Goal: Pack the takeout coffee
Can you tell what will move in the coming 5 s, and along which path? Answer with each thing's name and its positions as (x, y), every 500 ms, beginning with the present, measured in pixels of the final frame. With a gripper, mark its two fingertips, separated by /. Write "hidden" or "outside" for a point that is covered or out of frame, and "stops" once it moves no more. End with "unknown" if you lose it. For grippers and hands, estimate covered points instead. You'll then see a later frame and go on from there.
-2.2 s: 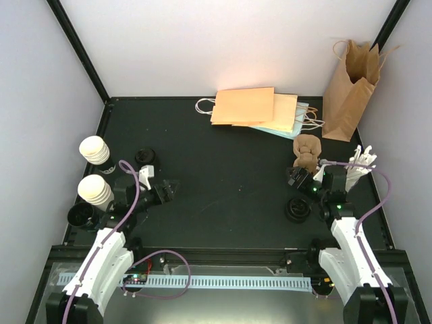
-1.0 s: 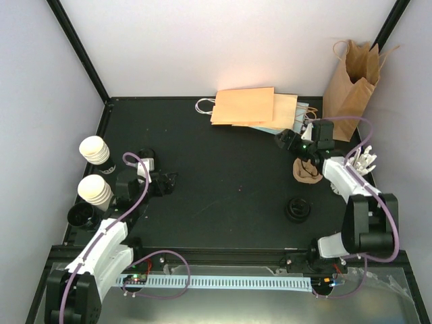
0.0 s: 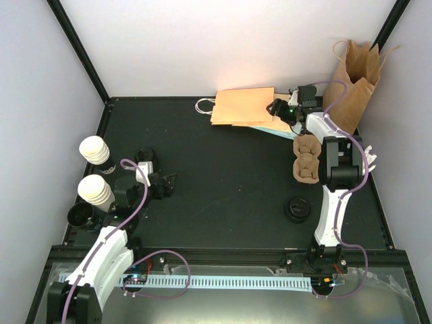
orange paper bag with white handles: (242, 106) (241, 106) (239, 109) (236, 114) (228, 134) (229, 134) (230, 135) (228, 137) (225, 143) (217, 160) (210, 177)
left gripper: (175, 174)/(176, 176) (175, 175)/(176, 177) (174, 173)/(174, 175) (171, 171)/(172, 173) (175, 167)/(177, 169) (174, 156)/(176, 159) (175, 153)/(177, 156) (174, 151)/(175, 154) (172, 152)/(174, 155) (171, 160)/(172, 162) (169, 167)/(170, 169)
right gripper: (268, 106)/(267, 111) (267, 111)/(267, 114) (266, 115)/(266, 117) (265, 119)/(265, 121) (263, 142)/(263, 144) (269, 148)/(269, 150) (270, 151)/(270, 154) (271, 153)/(271, 156) (271, 156)/(270, 159) (268, 162)/(267, 165) (266, 167)/(265, 171)

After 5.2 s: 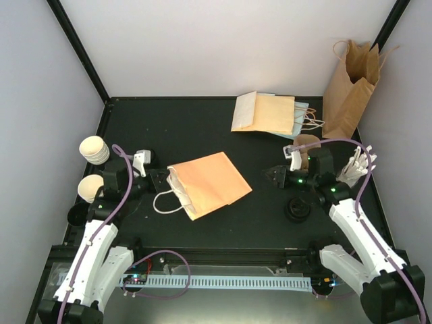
orange paper bag with white handles: (207, 185) (205, 186) (204, 191) (203, 191) (201, 192) (203, 192) (204, 192) (203, 191) (201, 191) (202, 189) (199, 193)
left gripper: (169, 170)/(169, 172) (174, 171)/(175, 173) (178, 171)/(179, 173) (177, 170)/(178, 172) (176, 169)/(177, 171) (174, 179)/(175, 182) (173, 190)/(174, 194) (175, 203)/(175, 206) (171, 197)/(172, 200) (167, 181)/(168, 184) (179, 170)/(179, 172)
right gripper: (265, 170)/(264, 174) (227, 180)/(225, 184) (189, 186)/(188, 190) (189, 191)/(189, 194) (190, 195)/(190, 198) (195, 191)/(195, 195) (198, 188)/(199, 192) (198, 188)/(199, 191) (200, 186)/(201, 190) (225, 171)/(225, 174) (232, 185)/(232, 188)

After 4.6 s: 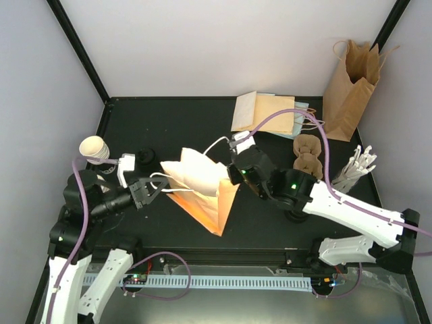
orange paper bag with white handles: (203, 189) (199, 193) (201, 203) (207, 199) (208, 197) (211, 194) (213, 191) (211, 190) (201, 190) (201, 193) (204, 197)
left gripper: (167, 179)/(167, 182) (180, 168)/(181, 171) (202, 169)/(202, 172) (210, 166)/(210, 169) (212, 165)/(212, 168) (214, 165)/(214, 167) (215, 164)/(215, 167) (216, 164)/(216, 167) (218, 163)/(218, 166) (220, 163)/(220, 166) (225, 160)/(225, 164)
right gripper: (228, 169)/(229, 172) (232, 187)/(233, 190) (237, 195)/(238, 199) (242, 184)/(244, 189) (250, 169)/(253, 177) (237, 164)/(240, 172) (224, 175)/(228, 181) (219, 186)/(222, 191) (218, 187)/(220, 191) (219, 193)/(221, 197) (224, 201)/(226, 205)

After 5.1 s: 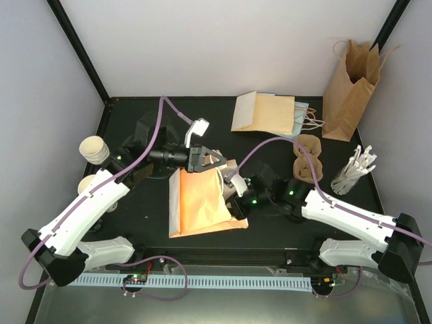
orange paper bag with white handles: (205, 198) (214, 185) (209, 185) (214, 190) (213, 181) (214, 184) (214, 197) (206, 197) (211, 196) (214, 198) (226, 190)
left gripper: (226, 159)/(226, 163) (230, 160)/(229, 164) (233, 171)/(232, 175) (233, 179)/(232, 183) (233, 177)/(232, 180) (237, 177)/(236, 181) (251, 186)/(250, 189) (256, 182)/(255, 186) (264, 174)/(263, 178) (270, 171)/(269, 175) (272, 171)/(271, 175)

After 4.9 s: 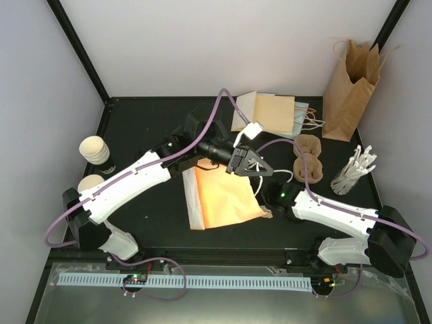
orange paper bag with white handles: (225, 191) (235, 186) (240, 182) (245, 179) (251, 174) (251, 173) (250, 178) (255, 184) stops
left gripper: (273, 171)/(272, 175) (264, 172)/(263, 176) (255, 174)/(254, 178) (251, 175)/(250, 179) (242, 169)/(241, 173) (227, 167)/(227, 170) (218, 169)/(218, 172) (221, 171)/(221, 174) (224, 173)/(224, 176) (230, 172)/(230, 174) (234, 162)/(234, 165)
right gripper: (225, 198)/(226, 201) (230, 196)/(232, 199) (235, 192)/(237, 195) (238, 190)/(240, 193) (242, 187)/(244, 191) (246, 187)/(248, 189) (247, 188)/(250, 188) (246, 186)/(248, 186) (246, 180)/(248, 179) (246, 176)/(249, 175) (249, 176)/(252, 175)

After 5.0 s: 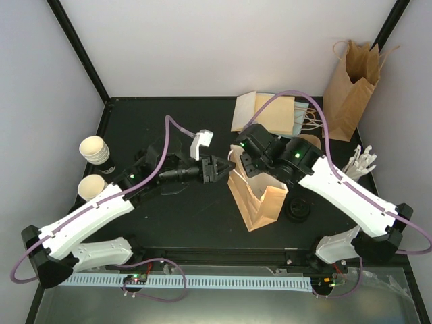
orange paper bag with white handles: (257, 186) (252, 182) (226, 173) (222, 172) (212, 169) (206, 169) stops
left gripper: (234, 163)/(235, 166) (227, 147)/(228, 149) (212, 132)/(213, 135) (204, 128)/(204, 131) (195, 124)/(196, 128) (188, 138)/(189, 145) (181, 176)/(180, 183) (188, 188)/(187, 195) (191, 187)/(191, 194) (190, 185)/(190, 191) (188, 183)/(188, 189)
right gripper: (248, 176)/(251, 176) (260, 168)/(263, 169) (260, 147)/(265, 163) (249, 153)/(255, 170) (242, 154)/(248, 174) (244, 162)/(251, 181) (246, 179)/(254, 197) (252, 175)/(257, 193) (277, 154)/(275, 170) (288, 152)/(285, 166) (288, 153)/(285, 166)

